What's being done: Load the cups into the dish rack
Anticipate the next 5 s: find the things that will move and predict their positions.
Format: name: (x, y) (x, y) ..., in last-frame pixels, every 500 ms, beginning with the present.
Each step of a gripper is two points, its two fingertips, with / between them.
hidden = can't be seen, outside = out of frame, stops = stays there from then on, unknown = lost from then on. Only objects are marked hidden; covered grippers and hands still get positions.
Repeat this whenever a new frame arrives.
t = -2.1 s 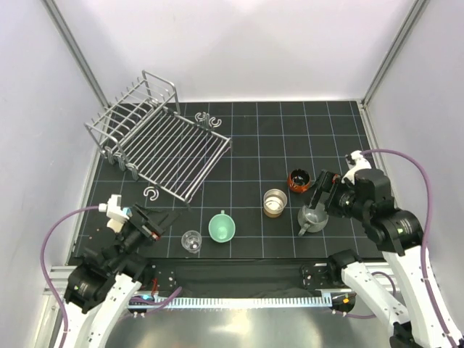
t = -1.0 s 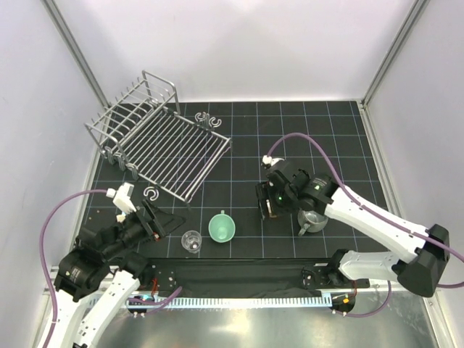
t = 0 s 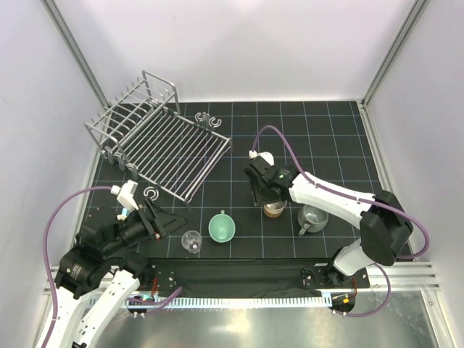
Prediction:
cream and brown tumbler: (275, 203) (277, 202) (248, 170) (226, 169) (208, 171) (201, 168) (198, 163) hidden hidden hidden hidden
robot's left gripper: (178, 224)/(188, 219) (181, 224)/(190, 218) (189, 199)/(194, 195) (189, 168)/(190, 173) (189, 164)/(189, 172) (189, 164)/(189, 171) (192, 163)/(193, 166) (174, 145)/(187, 142) (183, 140)/(199, 140) (173, 127)/(189, 126) (172, 125)/(188, 124)
robot's right gripper: (259, 201)/(268, 199) (269, 201)/(269, 201) (251, 167)/(251, 167) (233, 162)/(233, 162) (215, 165)/(215, 165) (208, 163)/(208, 163) (206, 161)/(205, 161) (240, 164)/(251, 169) (271, 174)/(291, 172) (276, 173)/(297, 170) (275, 175)/(295, 173)

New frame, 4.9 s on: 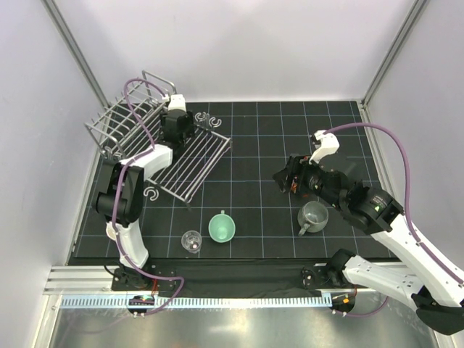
orange mug: (299, 182) (299, 182) (299, 182) (299, 182) (299, 182) (299, 182) (299, 182) (293, 179) (271, 165) (257, 160) (253, 161)
robot's left gripper: (172, 127)/(187, 125) (174, 128)/(189, 126) (169, 132)/(190, 128) (170, 127)/(194, 120) (210, 169)/(230, 164) (212, 202)/(226, 201) (212, 215)/(224, 216) (212, 210)/(221, 210) (224, 201)/(233, 202) (247, 188)/(253, 188) (254, 177)/(257, 177)
robot's right gripper: (276, 176)/(296, 174) (275, 175)/(295, 174) (275, 179)/(295, 178) (281, 180)/(302, 179) (290, 167)/(306, 167) (285, 174)/(294, 173) (287, 178)/(295, 177) (290, 183)/(290, 183) (264, 158)/(264, 158) (257, 153)/(257, 153) (254, 158)/(254, 158)

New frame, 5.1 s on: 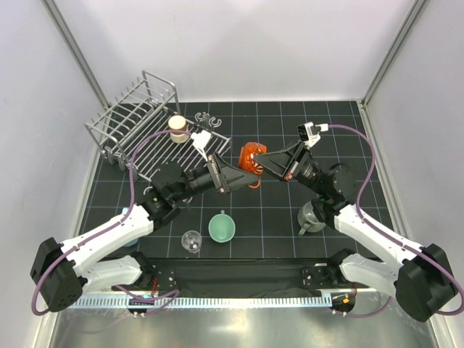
cream and brown tumbler: (178, 129) (178, 129) (178, 129) hidden (177, 128) (173, 125) (170, 123) stops
orange mug: (252, 161) (244, 156) (219, 146) (199, 136) (198, 133) (192, 133) (188, 133) hidden hidden (188, 133) (188, 133)
robot's left gripper: (255, 177)/(258, 177) (256, 177)/(256, 177) (221, 164)/(222, 164) (196, 149)/(198, 149) (197, 151)/(198, 151) (188, 148)/(189, 148) (186, 146)/(192, 146) (184, 147)/(199, 144) (198, 148)/(212, 143) (212, 163)/(225, 157) (214, 170)/(224, 163)
robot's right gripper: (254, 157)/(254, 157) (255, 156)/(253, 157) (280, 159)/(292, 162) (291, 172)/(308, 173) (292, 173)/(310, 174) (291, 173)/(309, 174) (288, 175)/(306, 176) (288, 180)/(307, 182) (295, 189)/(315, 194) (295, 198)/(317, 202) (298, 207)/(315, 211)

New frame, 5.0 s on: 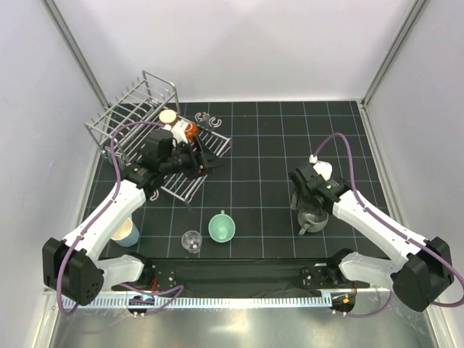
large grey mug: (312, 217) (312, 217) (313, 214) (297, 194) (275, 169) (268, 161) (269, 162) (268, 164) (248, 166) (218, 151) (196, 150)
robot's left gripper: (214, 170)/(224, 163) (219, 178)/(228, 170) (222, 181)/(230, 174) (227, 184)/(235, 177) (245, 196)/(253, 191) (259, 188)/(266, 185) (268, 184)/(272, 182) (269, 186)/(270, 185) (244, 187)/(246, 188) (211, 168)/(214, 168) (186, 162)/(188, 162)
robot's right gripper: (298, 207)/(315, 211) (299, 209)/(310, 213) (304, 209)/(305, 210) (289, 189)/(290, 189) (272, 166)/(273, 166) (268, 160)/(268, 160) (268, 162)/(268, 162) (274, 165)/(274, 165) (284, 176)/(292, 174) (301, 181)/(312, 180) (306, 183)/(317, 182)

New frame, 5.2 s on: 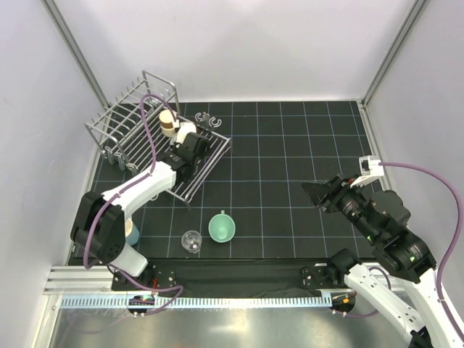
large grey mug: (190, 150) (173, 146) hidden hidden hidden hidden hidden (161, 141) stops
mint green teacup: (222, 228) (222, 228) (222, 228) (222, 228) (222, 228) (222, 228) (222, 228) (222, 228) (222, 228) (228, 218) (249, 200)
robot's left gripper: (181, 163)/(183, 163) (167, 159)/(169, 159) (168, 161)/(170, 161) (161, 159)/(164, 158) (160, 156)/(170, 152) (162, 157)/(176, 151) (173, 173)/(187, 163) (182, 169)/(194, 160) (188, 173)/(199, 165) (194, 175)/(202, 167) (212, 178)/(219, 171)
robot's right gripper: (304, 183)/(315, 183) (297, 182)/(309, 182) (297, 183)/(308, 182) (278, 188)/(288, 187) (270, 192)/(279, 192) (256, 207)/(266, 206) (235, 224)/(249, 221) (225, 229)/(239, 226) (228, 228)/(238, 227) (235, 222)/(235, 222) (257, 181)/(257, 181)

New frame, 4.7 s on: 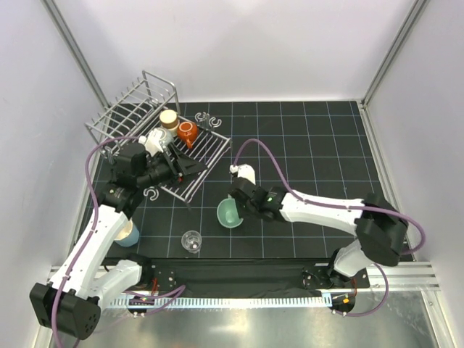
mint green teacup: (231, 212) (262, 192) (277, 195) (273, 209) (273, 211) (276, 215) (277, 218) (272, 206) (239, 176) (203, 148) (199, 145)
robot's left gripper: (199, 175)/(206, 167) (224, 182)/(231, 176) (242, 197)/(250, 188) (254, 215)/(261, 203) (268, 236)/(274, 226) (271, 235)/(275, 227) (275, 231)/(275, 231) (272, 227)/(272, 226) (239, 193)/(239, 192) (199, 162)/(200, 162) (198, 156)/(198, 156)
robot's right gripper: (241, 209)/(241, 209) (271, 179)/(271, 179) (285, 183)/(285, 183) (278, 197)/(278, 197) (275, 202)/(275, 202) (277, 207)/(277, 207) (279, 211)/(279, 211) (277, 215)/(281, 197) (283, 208)/(298, 179) (276, 186)/(301, 173) (277, 196)/(301, 188)

